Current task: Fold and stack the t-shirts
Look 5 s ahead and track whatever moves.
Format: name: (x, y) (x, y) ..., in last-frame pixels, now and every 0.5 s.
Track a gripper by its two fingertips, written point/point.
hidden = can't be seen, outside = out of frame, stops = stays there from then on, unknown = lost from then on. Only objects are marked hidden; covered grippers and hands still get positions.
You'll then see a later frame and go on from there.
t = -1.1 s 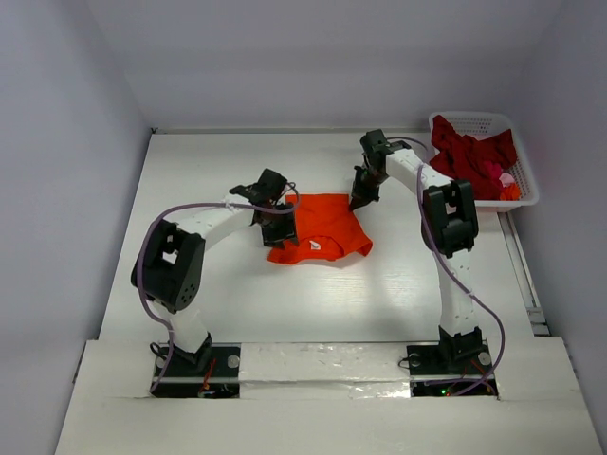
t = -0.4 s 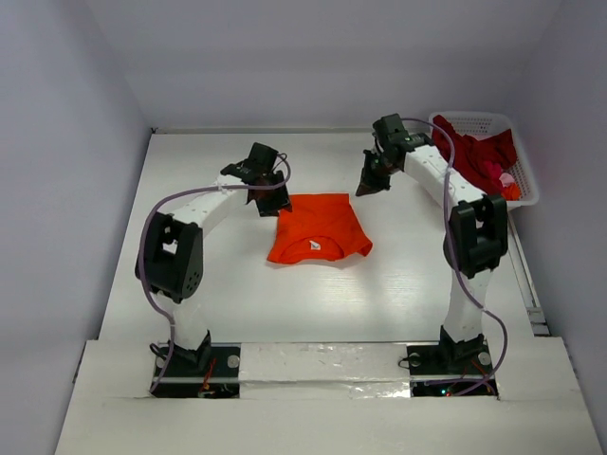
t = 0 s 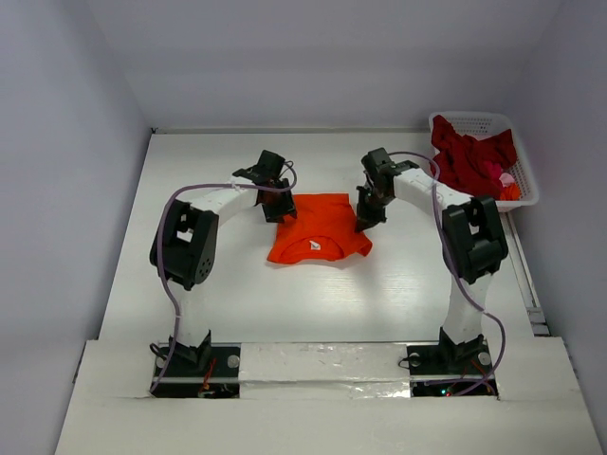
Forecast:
robot's left gripper: (285, 220)/(296, 217) (286, 218)/(296, 215) (286, 216)/(296, 212) (282, 217)/(292, 213) (282, 216)/(292, 212) (282, 216)/(292, 212) (283, 203)/(292, 199) (315, 214)/(317, 214) (318, 223)/(320, 223) (323, 220)/(325, 219) (324, 214)/(326, 213)
robot's right gripper: (357, 230)/(357, 230) (355, 247)/(355, 247) (359, 256)/(359, 256) (362, 244)/(362, 244) (364, 251)/(364, 251) (368, 277)/(368, 277) (366, 253)/(366, 253) (364, 244)/(364, 244) stops

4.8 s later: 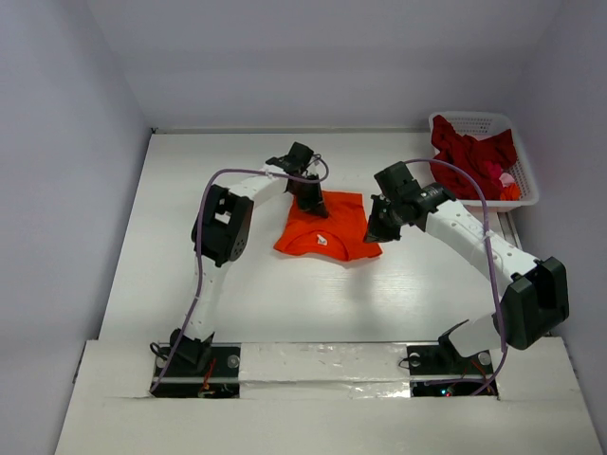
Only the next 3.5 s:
folded orange t-shirt: (327, 227) (323, 219) (318, 215) (308, 217) stops
robot's left gripper: (325, 216)/(327, 215) (320, 209)/(322, 208) (316, 206)/(320, 204) (301, 207)/(319, 199) (294, 174)/(314, 167) (186, 187)/(219, 168) (176, 205)/(208, 186) (174, 204)/(204, 185)
robot's right gripper: (366, 240)/(366, 240) (366, 240)/(366, 240) (366, 240)/(366, 240) (366, 245)/(366, 245) (358, 237)/(373, 241) (372, 197)/(405, 204) (416, 175)/(448, 190) (426, 173)/(458, 186)

